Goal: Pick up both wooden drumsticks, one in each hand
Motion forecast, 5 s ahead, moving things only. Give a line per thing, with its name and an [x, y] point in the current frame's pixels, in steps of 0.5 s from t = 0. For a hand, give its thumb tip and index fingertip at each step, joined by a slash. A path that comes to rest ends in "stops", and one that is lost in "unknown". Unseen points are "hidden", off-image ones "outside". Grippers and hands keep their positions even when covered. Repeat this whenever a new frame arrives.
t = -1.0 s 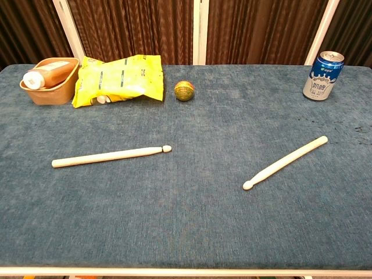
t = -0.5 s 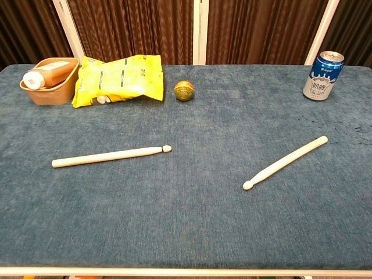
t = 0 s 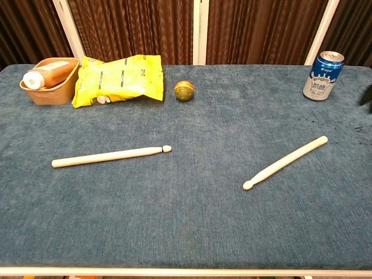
wooden drumstick: [286, 161] [286, 161] [286, 161] [287, 160] [284, 149] [305, 87] [330, 58] [335, 58] [335, 63] [333, 68] [334, 73]
wooden drumstick: [112, 156] [112, 156] [112, 156] [112, 156] [112, 156] [112, 156] [112, 156] [112, 156] [112, 156] [112, 152] [120, 136]
left robot hand: outside outside outside outside outside [0, 110]/[9, 85] [52, 151]/[65, 125] [74, 165]/[85, 142] [74, 166]/[81, 151] [78, 166]/[83, 152] [85, 151]/[89, 139]
right robot hand: [371, 128]/[360, 104] [321, 156]/[308, 138] [306, 155]/[299, 145] [307, 154]/[302, 146] [308, 146]/[303, 138] [337, 102]/[328, 88] [361, 76]/[360, 63] [365, 76]/[367, 64] [364, 81]/[369, 70] [363, 85]/[360, 73] [362, 94]/[360, 81]

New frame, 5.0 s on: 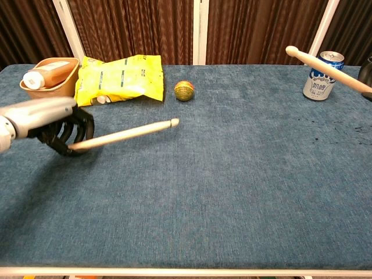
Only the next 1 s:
wooden drumstick: [334, 73] [289, 67] [228, 66]
wooden drumstick: [120, 136] [153, 74] [191, 45]
left robot hand: [85, 151]/[89, 139] [112, 104]/[112, 93] [144, 84]/[143, 71]
right robot hand: [362, 94]/[360, 81] [306, 108]/[309, 93] [249, 111]/[250, 99]

